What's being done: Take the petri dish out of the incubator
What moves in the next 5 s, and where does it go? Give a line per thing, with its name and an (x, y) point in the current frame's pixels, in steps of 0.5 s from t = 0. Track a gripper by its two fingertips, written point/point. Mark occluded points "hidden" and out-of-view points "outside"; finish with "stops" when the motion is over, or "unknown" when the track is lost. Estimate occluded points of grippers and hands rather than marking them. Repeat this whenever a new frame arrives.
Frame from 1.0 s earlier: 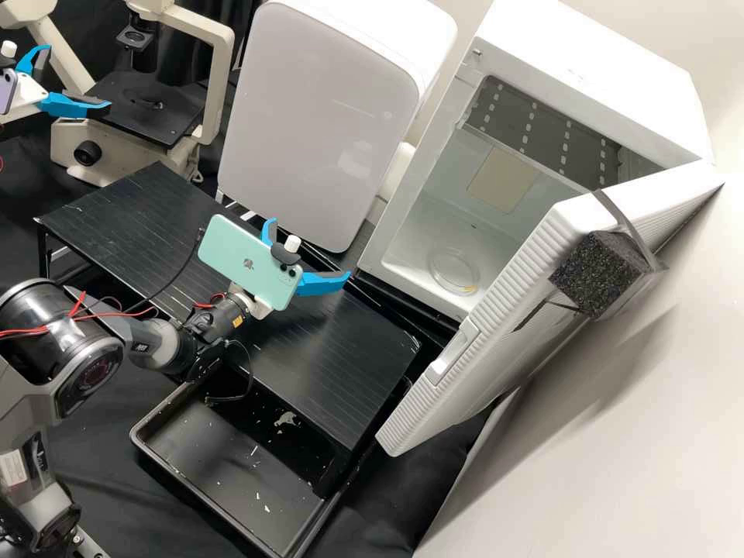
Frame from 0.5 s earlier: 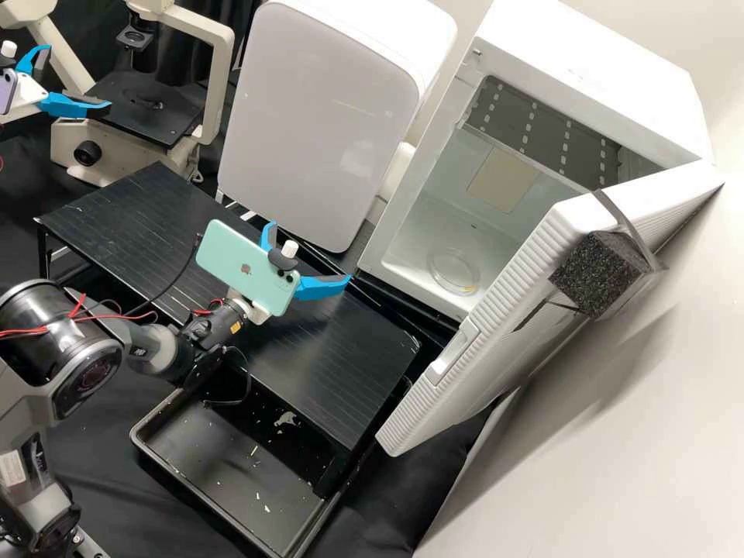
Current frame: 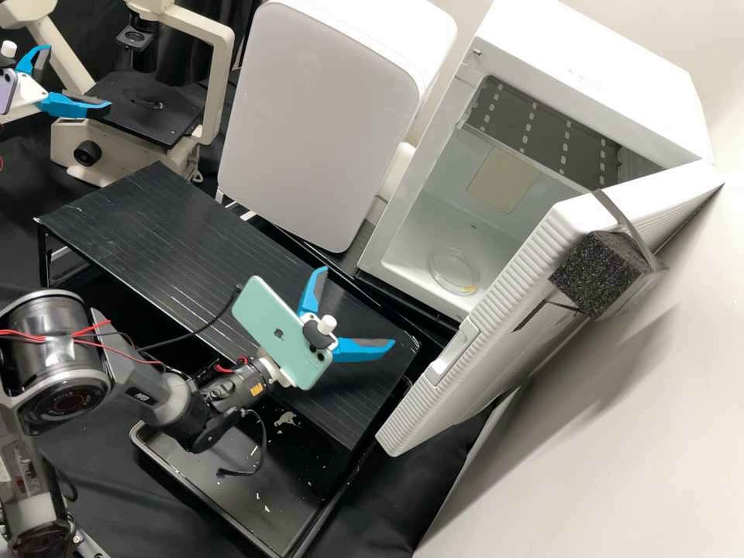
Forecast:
clear petri dish: (453, 270) (453, 270) (453, 270) (453, 270) (453, 270) (453, 270) (453, 270) (453, 270) (454, 268) (448, 274) (437, 284)
right gripper: (325, 269)/(394, 342) (376, 259)/(444, 333) (402, 252)/(468, 324) (410, 246)/(476, 315) (419, 240)/(483, 306) (418, 235)/(489, 293) (422, 239)/(488, 298) (426, 240)/(488, 287) (432, 242)/(487, 281) (429, 248)/(480, 286) (420, 258)/(470, 298)

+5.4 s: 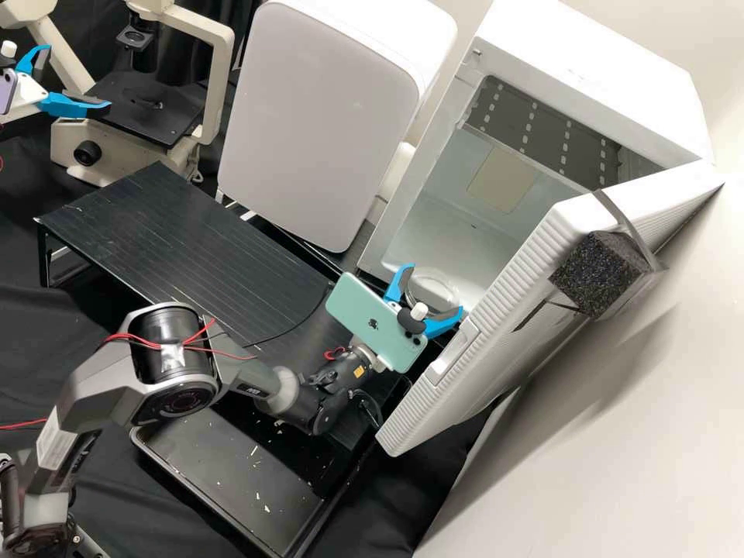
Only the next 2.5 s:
clear petri dish: (429, 293) (361, 289) (293, 284) (261, 283) (253, 285) (246, 286)
right gripper: (413, 265)/(462, 308) (341, 261)/(394, 300) (269, 256)/(327, 293) (235, 256)/(297, 291) (225, 258)/(291, 293) (217, 260)/(287, 294)

